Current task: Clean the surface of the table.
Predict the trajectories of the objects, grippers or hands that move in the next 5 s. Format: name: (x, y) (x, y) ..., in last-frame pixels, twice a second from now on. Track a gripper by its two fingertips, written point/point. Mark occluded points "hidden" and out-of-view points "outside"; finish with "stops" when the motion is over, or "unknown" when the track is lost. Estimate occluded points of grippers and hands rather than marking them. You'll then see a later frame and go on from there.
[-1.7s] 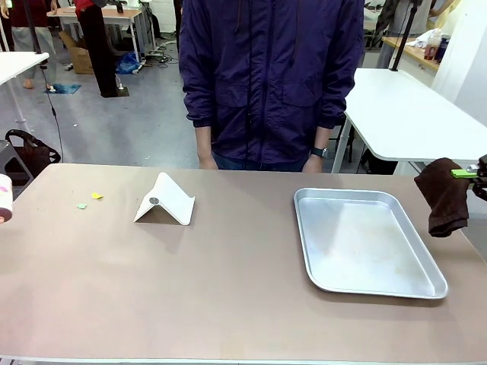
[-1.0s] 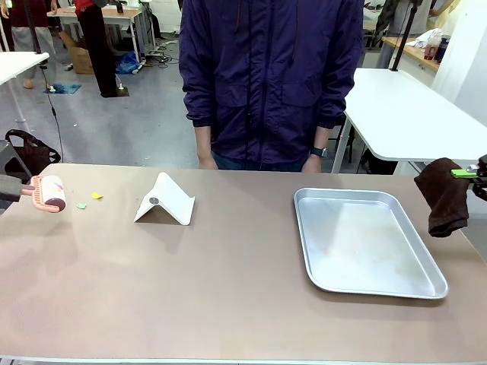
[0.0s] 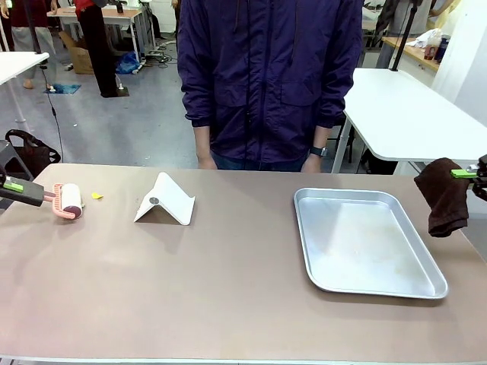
pink lint roller with black handle: (43, 197) (67, 193) (83, 187) (68, 185) (28, 189) (3, 181) (6, 187) (6, 187) (6, 187) (24, 180) (70, 162)
brown cloth: (444, 195) (444, 195) (444, 195) (444, 195) (444, 195) (444, 195) (444, 195) (444, 195) (444, 195) (417, 191) (348, 180)
green paper scrap: (81, 206) (97, 194) (109, 185) (115, 182) hidden hidden hidden hidden hidden hidden (124, 156)
robot's left gripper: (19, 191)/(15, 198) (46, 188)/(42, 194) (69, 184)/(64, 190) (56, 164)/(54, 171) outside outside outside outside outside outside (8, 155)/(9, 165)
robot's right gripper: (451, 181)/(452, 176) (451, 181)/(452, 176) (451, 181)/(452, 176) (451, 181)/(452, 176) (451, 181)/(452, 176) (451, 181)/(452, 176) (451, 181)/(452, 176) (451, 181)/(452, 176) (451, 181)/(452, 176) (440, 180)/(441, 175) (359, 163)/(359, 158)

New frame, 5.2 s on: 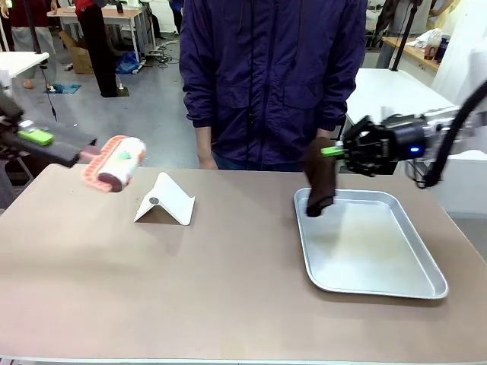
pink lint roller with black handle: (88, 155) (145, 150) (172, 165) (173, 167) (174, 174) (171, 182) (169, 186) (170, 188) stops
brown cloth: (320, 176) (266, 202) (266, 220) (267, 221) (268, 224) (267, 228) (266, 229) stops
green paper scrap: (124, 156) (177, 154) (199, 171) (201, 174) (200, 181) (194, 190) (192, 194) (192, 197) (193, 200) stops
robot's left gripper: (53, 141)/(52, 151) (121, 137)/(118, 144) (156, 154)/(151, 160) (161, 157)/(156, 162) (161, 163)/(155, 168) (156, 168)/(150, 173) (157, 173)/(151, 177) (158, 176)/(152, 179) (165, 170)/(143, 182) (164, 172)/(144, 183) (166, 162)/(137, 177)
robot's right gripper: (321, 160)/(320, 155) (269, 186)/(267, 181) (267, 205)/(265, 201) (270, 206)/(268, 202) (271, 207)/(269, 202) (265, 217)/(263, 213) (263, 218)/(261, 214) (262, 219)/(260, 215) (266, 226)/(257, 209) (271, 230)/(256, 203) (269, 229)/(254, 201)

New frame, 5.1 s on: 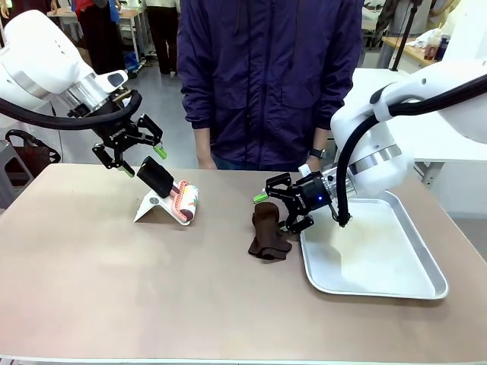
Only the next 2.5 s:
robot's left gripper: (165, 160)/(136, 176) (158, 154)/(131, 173) (127, 160)/(104, 184) (99, 193)/(85, 218) (51, 197)/(56, 228) (39, 178)/(50, 213)
robot's right gripper: (270, 229)/(254, 201) (279, 219)/(256, 195) (300, 207)/(271, 188) (329, 222)/(305, 193) (387, 218)/(387, 174) (390, 220)/(396, 176)

